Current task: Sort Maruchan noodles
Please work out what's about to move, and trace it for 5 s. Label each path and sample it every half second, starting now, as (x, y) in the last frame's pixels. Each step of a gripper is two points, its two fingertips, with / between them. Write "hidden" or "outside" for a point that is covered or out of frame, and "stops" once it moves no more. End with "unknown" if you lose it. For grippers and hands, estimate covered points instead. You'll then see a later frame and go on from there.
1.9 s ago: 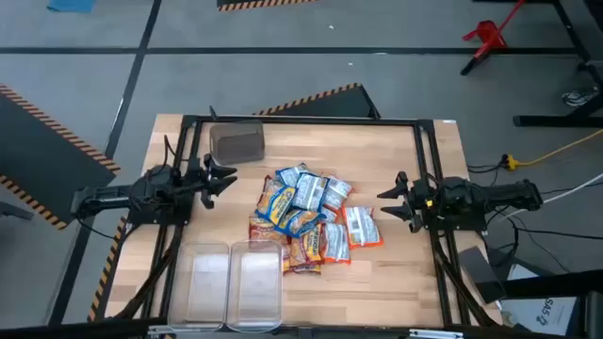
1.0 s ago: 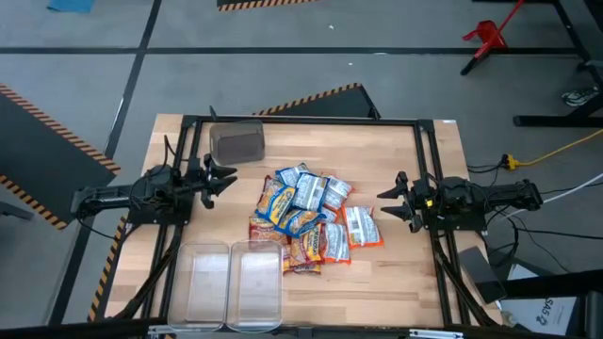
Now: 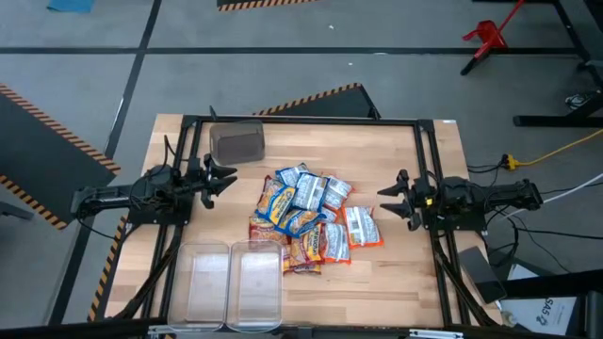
robot's left gripper: (238, 171)/(238, 178) (236, 166)/(237, 173) (230, 153)/(231, 159) (227, 150)/(229, 156) (227, 149)/(229, 155) (222, 144)/(224, 149) (220, 144)/(221, 155) (219, 137)/(220, 150) (242, 137)/(246, 150) (254, 145)/(261, 157) (271, 158)/(279, 169)
robot's right gripper: (379, 204)/(377, 193) (380, 197)/(379, 186) (380, 194)/(379, 183) (388, 179)/(388, 169) (394, 175)/(393, 164) (392, 167)/(394, 158) (401, 161)/(406, 145) (402, 145)/(416, 129) (396, 139)/(414, 124) (383, 158)/(398, 142) (370, 167)/(386, 150)

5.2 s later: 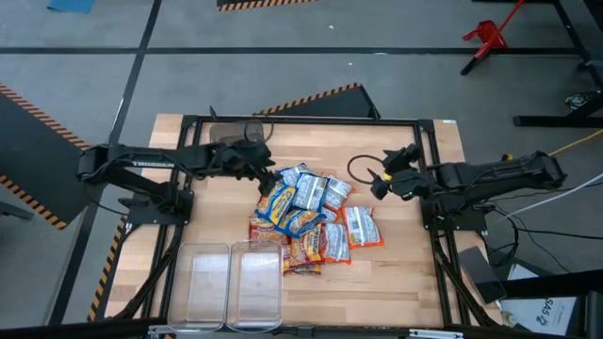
blue and yellow noodle packet: (275, 201) (275, 201) (275, 201) (275, 201) (275, 201) (275, 201) (276, 204) (273, 209) (273, 209) (276, 210) (268, 188)
robot's left gripper: (276, 165)/(284, 177) (279, 178)/(287, 191) (280, 183)/(288, 196) (288, 180)/(299, 193) (286, 188)/(297, 200) (283, 191)/(294, 203) (279, 198)/(290, 209) (275, 194)/(282, 201) (281, 200)/(281, 200) (277, 196)/(277, 196) (275, 213)/(275, 213)

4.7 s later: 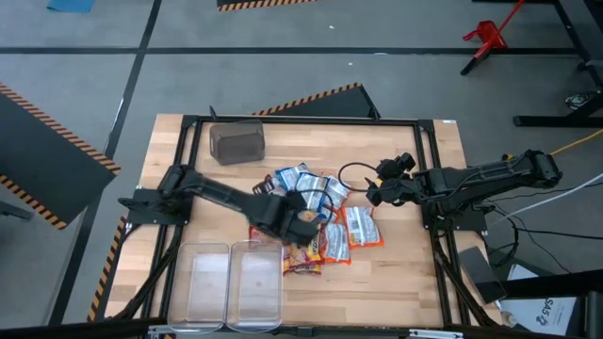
blue and yellow noodle packet: (277, 211) (262, 173) (246, 135) (238, 130) (232, 135) (232, 137) (231, 137) (237, 138) stops
robot's left gripper: (279, 206)/(279, 206) (279, 184)/(279, 184) (258, 120)/(258, 120) (243, 121)/(243, 121) (243, 131)/(243, 131) (241, 134)/(241, 134) (240, 134)/(240, 134) (241, 134)/(241, 134) (241, 133)/(245, 138) (249, 129)/(253, 134) (239, 115)/(243, 119)

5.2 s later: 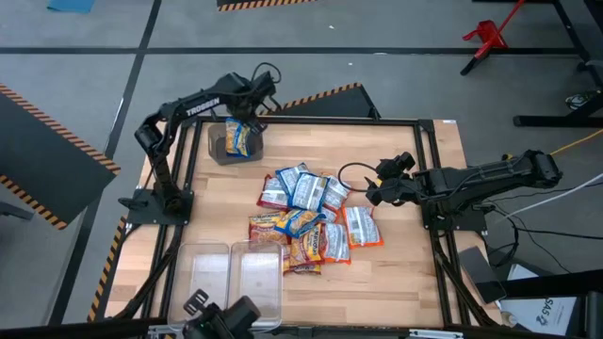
blue and yellow noodle packet: (238, 137) (239, 140) (240, 141) (240, 140) (240, 141) (241, 142) (244, 143) stops
robot's left gripper: (240, 118)/(245, 122) (250, 139)/(253, 143) (238, 130)/(242, 134) (248, 136)/(251, 139) (253, 133)/(256, 136) (244, 141)/(248, 143) (254, 144)/(257, 146) (295, 145)/(298, 149) (301, 170)/(307, 181) (292, 171)/(301, 181) (300, 180)/(310, 189)

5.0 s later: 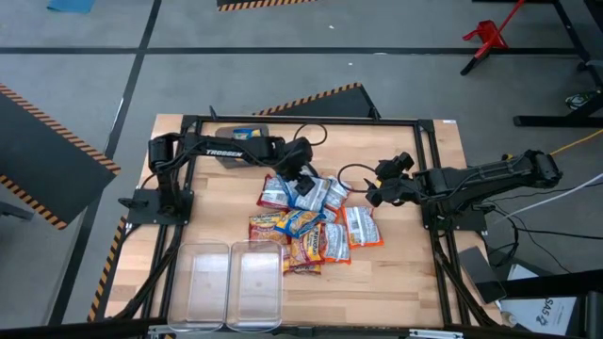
blue and white noodle packet: (312, 193) (317, 194) (318, 196) (318, 196) (315, 189) (291, 159) (248, 128) (233, 136) (225, 141) (225, 145) (223, 147)
robot's left gripper: (300, 180)/(310, 189) (309, 186)/(317, 194) (313, 193)/(319, 198) (317, 194)/(318, 195) (317, 187)/(317, 187) (289, 154)/(289, 155) (246, 123)/(246, 123) (226, 119)/(226, 119) (227, 134)/(227, 134) (224, 137)/(224, 137) (220, 140)/(220, 140)

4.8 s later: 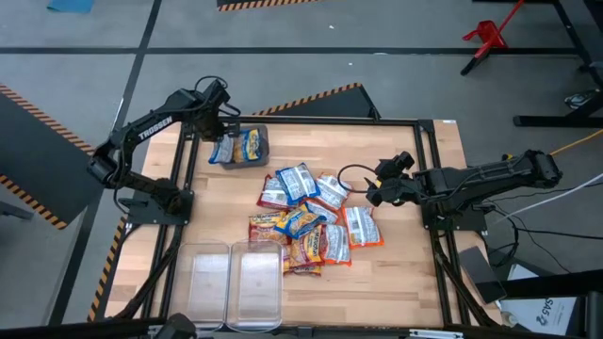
robot's left gripper: (221, 142)/(221, 142) (218, 139)/(218, 139) (220, 139)/(221, 139) (214, 134)/(221, 134) (221, 130)/(228, 130) (251, 126)/(256, 127) (272, 140)/(276, 143) stops
robot's right gripper: (365, 177)/(379, 161) (365, 176)/(380, 160) (365, 177)/(380, 160) (367, 177)/(381, 161) (366, 179)/(380, 162) (348, 184)/(358, 164) (315, 201)/(315, 179) (312, 185)/(317, 165) (301, 174)/(310, 160) (299, 184)/(307, 172) (304, 179)/(305, 177)

